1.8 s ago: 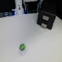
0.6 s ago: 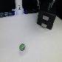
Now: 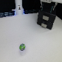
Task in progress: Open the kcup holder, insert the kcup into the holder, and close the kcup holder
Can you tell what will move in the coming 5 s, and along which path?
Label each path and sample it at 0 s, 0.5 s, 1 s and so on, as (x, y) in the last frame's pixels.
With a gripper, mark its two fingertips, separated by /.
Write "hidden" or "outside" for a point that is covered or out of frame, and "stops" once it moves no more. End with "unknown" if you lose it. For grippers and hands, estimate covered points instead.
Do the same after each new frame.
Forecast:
black k-cup holder drawer with gray handle: (47, 14) (47, 14) (47, 14) (47, 14) (47, 14) (47, 14) (47, 16) (46, 17) (46, 19) (45, 21) (45, 23)
robot gripper: (42, 10)/(51, 12) (43, 13)/(52, 16) (43, 17)/(51, 19) (42, 19)/(49, 21) (43, 18)/(49, 20) (43, 18)/(49, 20) (42, 20)/(48, 23) (41, 23)/(48, 25) (40, 25)/(47, 28) (39, 27)/(47, 31) (38, 30)/(46, 33)

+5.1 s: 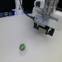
robot gripper: (38, 30)/(46, 34) (33, 31)/(42, 38) (28, 33)/(37, 42) (20, 36)/(27, 47) (16, 40)/(21, 54) (17, 45)/(20, 60) (19, 45)/(22, 59) (22, 44)/(24, 58) (22, 44)/(24, 57) (22, 45)/(24, 57) (22, 46)/(23, 55)

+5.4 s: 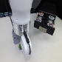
white k-cup with green lid: (22, 49) (24, 46) (31, 34) (38, 25) (44, 18) (48, 14) (51, 12) (52, 12) (50, 11) (48, 11) (47, 11)
robot gripper: (22, 46)/(23, 53) (23, 42)/(26, 50) (29, 30)/(34, 37) (35, 21)/(41, 25) (41, 13)/(48, 16) (45, 10)/(52, 11) (48, 8)/(56, 10) (49, 8)/(56, 9) (47, 7)/(53, 9) (45, 8)/(52, 9) (45, 8)/(51, 10)

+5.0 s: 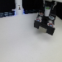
white k-cup with green lid: (47, 11) (47, 13) (47, 15) (46, 16) (47, 16) (46, 15) (45, 15) (45, 16) (46, 15) (46, 16) (45, 18)
robot gripper: (45, 8)/(51, 10) (45, 9)/(51, 11) (44, 11)/(50, 13) (44, 13)/(50, 15) (44, 13)/(50, 15) (44, 12)/(49, 14) (43, 12)/(48, 14) (43, 12)/(49, 14) (44, 12)/(49, 13) (43, 13)/(49, 15) (43, 15)/(49, 16)

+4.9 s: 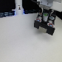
white k-cup with green lid: (45, 17) (45, 19) (45, 20) (45, 20) (45, 20) (45, 20) (45, 20) hidden hidden hidden hidden
black k-cup holder drawer with gray handle: (45, 23) (45, 23) (45, 23) (45, 23) (45, 23) (45, 23) (45, 23) (45, 23) (45, 23) (45, 21) (46, 19)
robot gripper: (43, 14)/(49, 16) (43, 16)/(49, 18) (42, 17)/(50, 19) (42, 16)/(52, 18) (40, 16)/(50, 17) (37, 16)/(49, 17) (35, 23)/(46, 26) (36, 30)/(47, 32) (38, 33)/(48, 33) (40, 32)/(49, 31) (43, 29)/(52, 28)

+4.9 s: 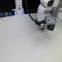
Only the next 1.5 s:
black k-cup holder drawer with gray handle: (46, 20) (46, 17) (47, 16) (47, 15)
robot gripper: (43, 31)/(51, 29) (45, 27)/(52, 25) (46, 23)/(53, 22) (48, 20)/(53, 18)

